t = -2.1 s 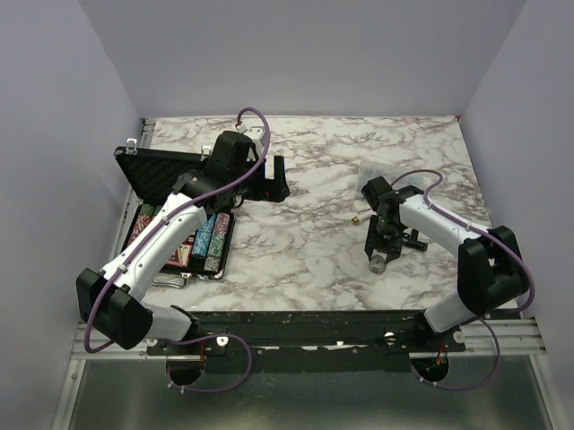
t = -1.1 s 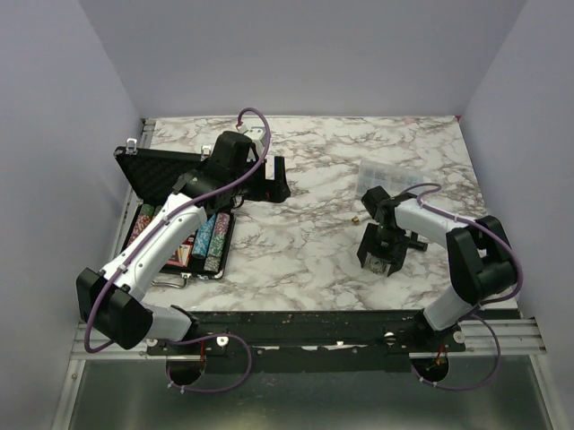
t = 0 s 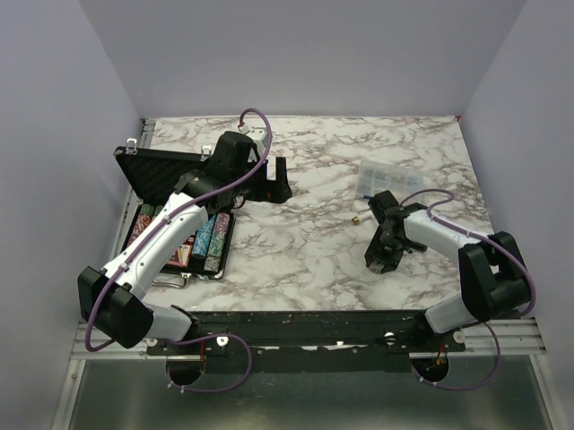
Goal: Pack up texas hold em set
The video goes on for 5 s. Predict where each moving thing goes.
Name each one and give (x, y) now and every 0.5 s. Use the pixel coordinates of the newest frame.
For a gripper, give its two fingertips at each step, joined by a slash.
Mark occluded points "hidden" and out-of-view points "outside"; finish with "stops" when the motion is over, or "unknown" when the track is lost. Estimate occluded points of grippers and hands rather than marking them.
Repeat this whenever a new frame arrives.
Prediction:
robot's left gripper: (261, 190)/(291, 194) (261, 190)/(291, 194) (263, 190)/(293, 194) (264, 190)/(294, 194) (264, 190)/(294, 195) (264, 191)/(294, 195) (264, 191)/(294, 195) (265, 191)/(294, 195) (265, 192)/(295, 196) (266, 192)/(295, 196) (273, 198)/(300, 201)

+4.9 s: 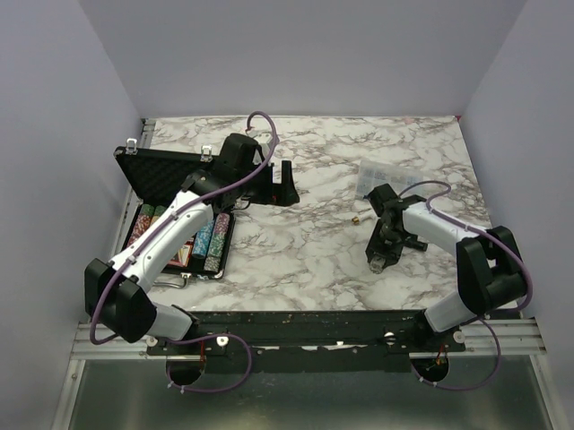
grey poker chip: (377, 262) (366, 242) (358, 226) (356, 222) (355, 221) (354, 220) (307, 230) (265, 237) hidden (195, 261) (194, 261)
robot's left gripper: (271, 195)/(299, 199) (286, 212)/(311, 212) (318, 244)/(335, 241) (341, 222)/(356, 219) (348, 223)/(358, 219) (352, 222)/(354, 221) (327, 227)/(329, 225) (247, 243)/(250, 241) (194, 260)/(197, 257) stops
robot's right gripper: (371, 261)/(383, 265) (360, 245)/(371, 251) (350, 224)/(361, 231) (348, 223)/(358, 230) (346, 223)/(355, 231) (345, 222)/(354, 230) (337, 203)/(360, 224) (355, 202)/(382, 217) (358, 215)/(386, 227) (360, 215)/(388, 228) (362, 220)/(391, 233)

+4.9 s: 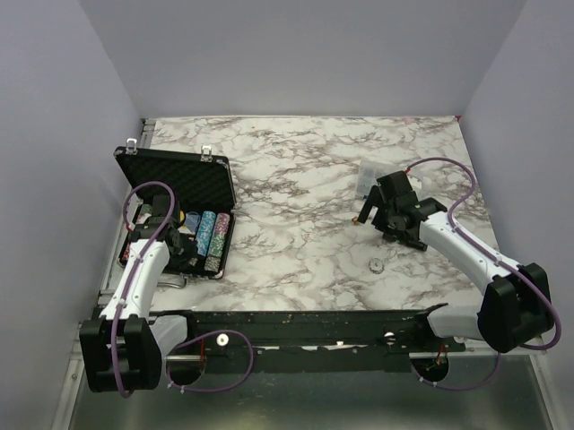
robot's left gripper: (190, 261)/(192, 257) (195, 261)/(197, 257) (192, 268)/(199, 254) (191, 270)/(200, 251) (192, 267)/(198, 254) (190, 268)/(199, 249) (184, 256)/(200, 228) (250, 209)/(274, 198) (284, 212)/(306, 210) stops
robot's right gripper: (362, 220)/(391, 232) (363, 222)/(391, 235) (363, 224)/(391, 237) (364, 225)/(392, 237) (364, 226)/(392, 238) (365, 227)/(392, 240) (369, 237)/(398, 250) (371, 251)/(396, 268) (370, 259)/(388, 280) (372, 257)/(385, 276) (372, 259)/(381, 275)

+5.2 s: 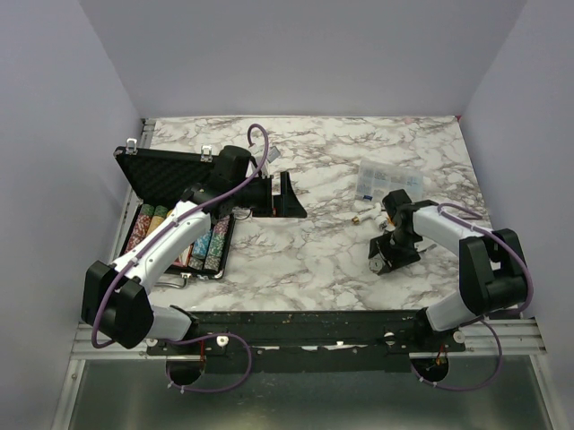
grey poker chip: (376, 265) (376, 265) (376, 263) (375, 242) (367, 224) (365, 221) (361, 218) hidden hidden hidden (196, 259)
robot's left gripper: (285, 213)/(307, 214) (285, 214)/(307, 214) (289, 216)/(309, 215) (303, 232)/(318, 225) (342, 234)/(351, 229) (355, 223)/(361, 220) (359, 220)/(360, 220) (321, 224)/(322, 224) (216, 244)/(216, 243) (192, 251)/(193, 251) (195, 256)/(195, 256)
robot's right gripper: (372, 259)/(380, 274) (374, 264)/(379, 275) (374, 261)/(380, 271) (372, 239)/(378, 249) (361, 221)/(368, 232) (359, 218)/(365, 229) (355, 215)/(362, 225) (352, 206)/(372, 229) (355, 214)/(378, 234) stops

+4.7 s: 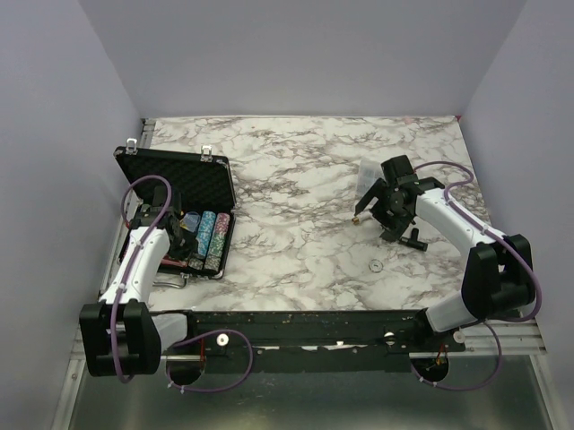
grey poker chip: (376, 266) (376, 266) (376, 266) (376, 266) (376, 266) (376, 266) (375, 261) (367, 249) (347, 231) (335, 224) (335, 221)
robot's left gripper: (194, 254)/(194, 253) (192, 262)/(201, 246) (197, 250)/(214, 227) (278, 221)/(301, 215) (301, 224)/(323, 225) (302, 224)/(323, 226) (303, 227)/(324, 228) (310, 233)/(331, 231) (314, 231)/(332, 228) (322, 232)/(336, 230) (328, 223)/(333, 222)
robot's right gripper: (358, 215)/(381, 235) (359, 216)/(382, 236) (361, 228)/(384, 247) (365, 253)/(381, 271) (370, 258)/(384, 274) (371, 260)/(381, 273) (373, 262)/(381, 271) (363, 246)/(370, 255) (342, 227)/(348, 237) (331, 220)/(336, 230) (326, 219)/(332, 228)

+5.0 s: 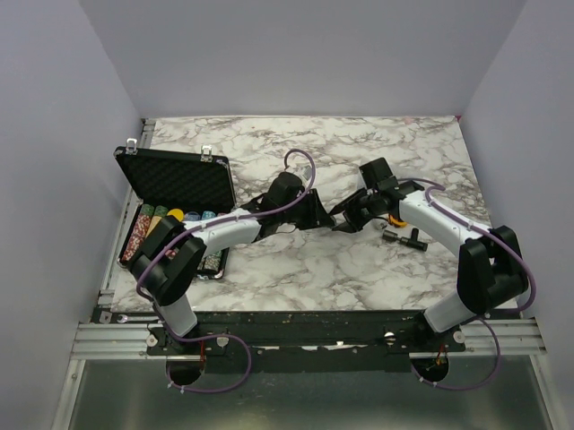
grey poker chip: (335, 220) hidden hidden hidden (195, 256) stops
robot's left gripper: (328, 223)/(333, 222) (320, 228)/(320, 228) (244, 235)/(244, 235) (196, 249)/(196, 249) (196, 256)/(196, 256) (192, 259)/(197, 249) (197, 260)/(199, 257) (196, 258)/(197, 255) (194, 253)/(197, 249) (194, 253)/(196, 249) (190, 233)/(201, 218)
robot's right gripper: (326, 219)/(332, 228) (321, 215)/(335, 234) (327, 221)/(349, 237) (329, 230)/(352, 245) (330, 233)/(353, 248) (331, 237)/(354, 252) (331, 237)/(354, 252) (332, 237)/(354, 252) (331, 237)/(352, 252) stops

